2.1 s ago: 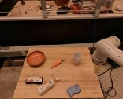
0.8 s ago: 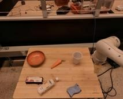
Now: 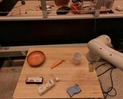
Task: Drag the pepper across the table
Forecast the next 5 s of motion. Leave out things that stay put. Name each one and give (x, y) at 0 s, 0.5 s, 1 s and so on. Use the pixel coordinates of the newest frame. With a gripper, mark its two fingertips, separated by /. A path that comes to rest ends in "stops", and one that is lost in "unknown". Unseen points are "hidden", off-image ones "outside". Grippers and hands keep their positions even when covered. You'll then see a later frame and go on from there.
robot's right gripper: (90, 71)/(86, 58) (87, 70)/(82, 57) (81, 69)/(75, 56) (78, 69)/(71, 56) (75, 68)/(68, 56) (73, 68)/(65, 57) (70, 68)/(61, 57) (69, 67)/(60, 56) (68, 66)/(59, 56) (67, 65)/(57, 56) (66, 64)/(57, 55)

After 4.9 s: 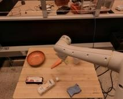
robot's right gripper: (67, 64)/(57, 55) (66, 64)/(56, 55) (66, 63)/(56, 55) (66, 63)/(56, 55) (65, 63)/(56, 56) (65, 64)/(55, 57) (65, 64)/(55, 58) (64, 65)/(54, 59) (64, 66)/(55, 60) (64, 67)/(54, 61) (64, 67)/(54, 61)

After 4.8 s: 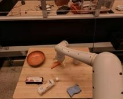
robot's right gripper: (64, 67)/(54, 61) (63, 68)/(54, 61) (63, 68)/(54, 61) (63, 68)/(54, 61) (63, 68)/(54, 61) (64, 69)/(56, 62) (64, 69)/(56, 61) (64, 69)/(56, 61) (65, 69)/(57, 61) (65, 68)/(57, 60) (66, 68)/(58, 60)

